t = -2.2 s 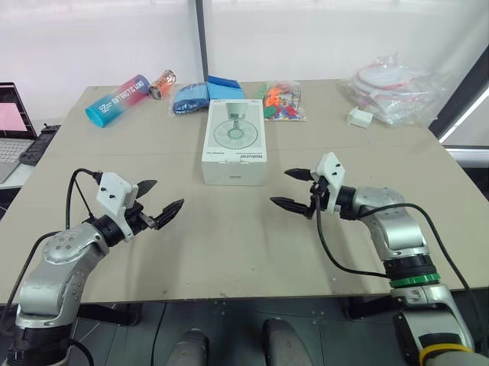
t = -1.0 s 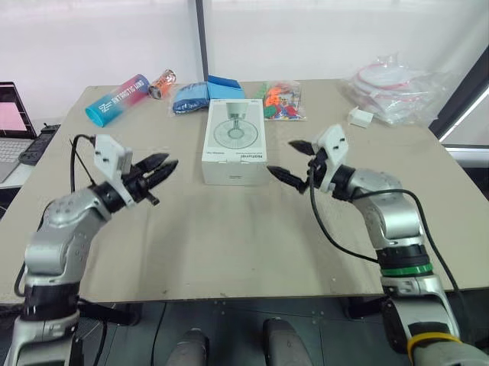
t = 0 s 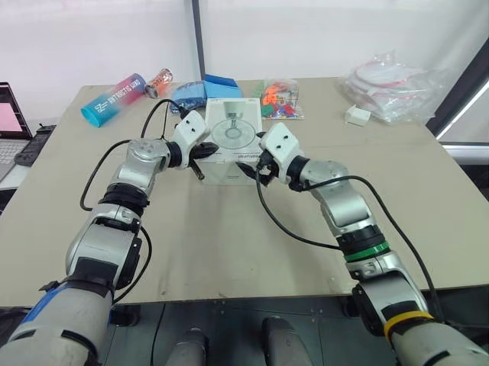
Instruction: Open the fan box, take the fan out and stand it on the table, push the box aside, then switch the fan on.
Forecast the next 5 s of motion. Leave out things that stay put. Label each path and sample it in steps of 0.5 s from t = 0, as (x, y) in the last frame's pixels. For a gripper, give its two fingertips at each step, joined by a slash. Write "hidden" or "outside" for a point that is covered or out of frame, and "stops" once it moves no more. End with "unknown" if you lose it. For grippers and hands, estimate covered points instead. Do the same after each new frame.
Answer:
left gripper: (217, 145)/(219, 147) (215, 146)/(217, 148) (215, 146)/(217, 148) (214, 147)/(216, 149) (212, 148)/(214, 150) (211, 148)/(213, 151) (210, 148)/(212, 150) (205, 145)/(208, 147) (188, 141)/(190, 144) (192, 154)/(195, 156) (203, 148)/(205, 150)
right gripper: (256, 134)/(235, 162) (251, 135)/(232, 162) (253, 130)/(232, 152) (256, 132)/(235, 152) (252, 156)/(235, 181) (251, 177)/(236, 203) (252, 179)/(236, 204) (252, 178)/(235, 203) (247, 162)/(229, 186) (243, 147)/(223, 167) (238, 148)/(225, 162)

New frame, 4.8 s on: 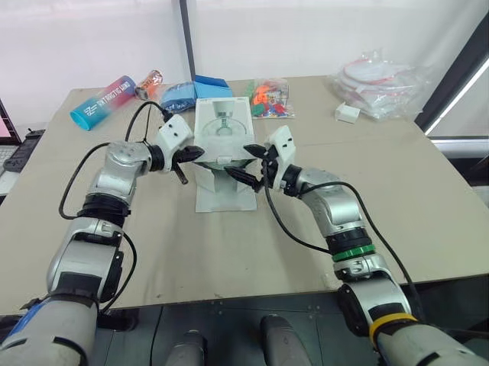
right gripper: (243, 147)/(223, 168) (231, 149)/(228, 154) (232, 159)/(230, 163) (240, 166)/(238, 169) (253, 173)/(251, 177) (245, 164)/(243, 168) (234, 168)/(232, 172) (243, 176)/(242, 180) (252, 174)/(251, 178) (252, 170)/(250, 174) (251, 166)/(249, 170)

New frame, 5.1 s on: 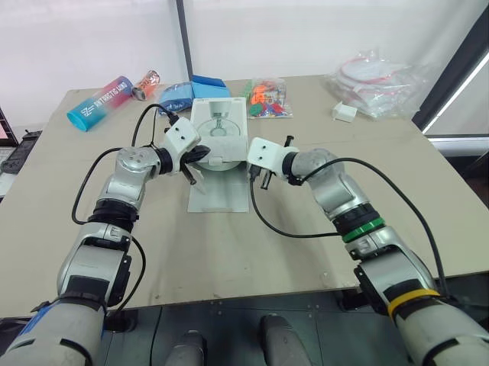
left gripper: (209, 148)/(211, 150) (208, 146)/(211, 149) (208, 145)/(210, 147) (198, 155)/(200, 158) (188, 165)/(190, 168) (177, 170)/(179, 173) (174, 161)/(176, 164) (180, 155)/(182, 158) (171, 156)/(174, 159) (153, 174)/(155, 176) (147, 231)/(149, 234)
right gripper: (251, 165)/(249, 169) (242, 156)/(240, 159) (234, 146)/(231, 149) (233, 146)/(231, 149) (233, 146)/(230, 149) (232, 146)/(230, 149) (233, 146)/(230, 149) (234, 145)/(232, 148) (234, 145)/(231, 148) (232, 146)/(229, 149) (230, 149)/(227, 152)

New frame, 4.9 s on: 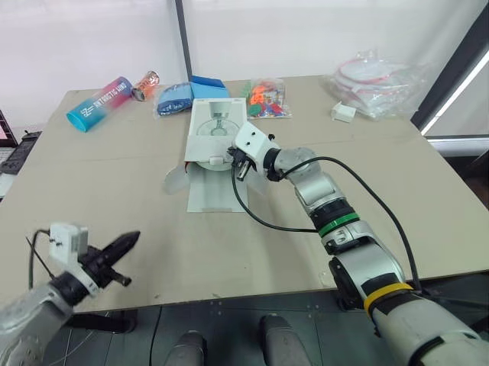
white cardboard fan box: (218, 143) (219, 143) (220, 143) (221, 143) (221, 143) (224, 142) (225, 142) stops
mint green desk fan: (219, 147) (220, 147) (221, 147) (222, 147) (222, 147) (225, 147) stops
left gripper: (138, 231)/(141, 233) (183, 233)/(185, 236) (204, 213)/(206, 216) (213, 202)/(214, 205) (212, 196)/(213, 200) (214, 170)/(216, 176) (218, 161)/(219, 168) (220, 160)/(221, 168) (222, 161)/(222, 168) (224, 161)/(224, 168) (226, 161)/(227, 168)
right gripper: (229, 149)/(227, 152) (231, 149)/(228, 152) (239, 146)/(237, 149) (244, 144)/(241, 147) (245, 144)/(243, 147) stops

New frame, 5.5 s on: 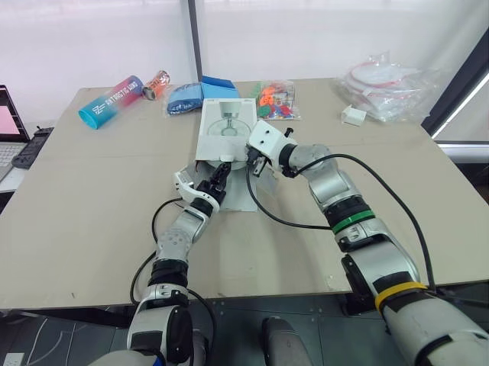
mint green desk fan: (228, 147) (228, 147) (228, 146) (227, 154) (225, 162) (225, 163) (221, 176) (223, 186) (225, 188) (225, 188) (226, 192)
left gripper: (229, 162)/(229, 169) (231, 155)/(231, 165) (232, 156)/(231, 165) (231, 170)/(231, 180) (226, 178)/(225, 194) (228, 176)/(225, 193) (219, 191)/(216, 208) (219, 203)/(215, 222) (212, 215)/(208, 233) (205, 197)/(200, 215) (208, 202)/(203, 220)
right gripper: (248, 145)/(245, 148) (249, 146)/(247, 149) (249, 146)/(247, 149) (248, 147)/(245, 150) (246, 149)/(244, 152) (245, 149)/(242, 152) (241, 150)/(239, 153) stops

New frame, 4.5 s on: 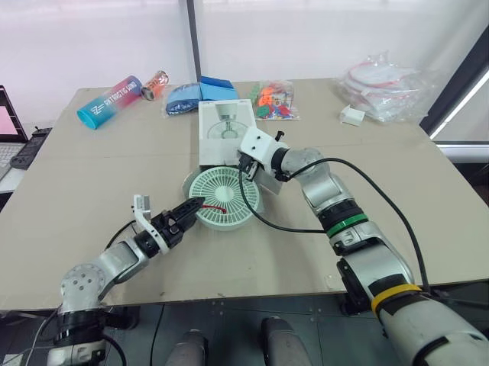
left gripper: (205, 197)/(200, 215) (208, 202)/(203, 220) (211, 206)/(205, 224) (209, 200)/(203, 221) (190, 219)/(188, 227) (146, 234)/(163, 250) (135, 217)/(152, 246) (149, 198)/(159, 228) (173, 194)/(176, 218) (188, 197)/(189, 217) (204, 196)/(200, 217)
right gripper: (240, 152)/(238, 155) (240, 152)/(238, 155) (240, 151)/(238, 154) (238, 137)/(233, 149) (271, 135)/(257, 165) (287, 149)/(273, 180) (288, 158)/(275, 188) (291, 165)/(278, 195) (295, 178)/(283, 209) stops

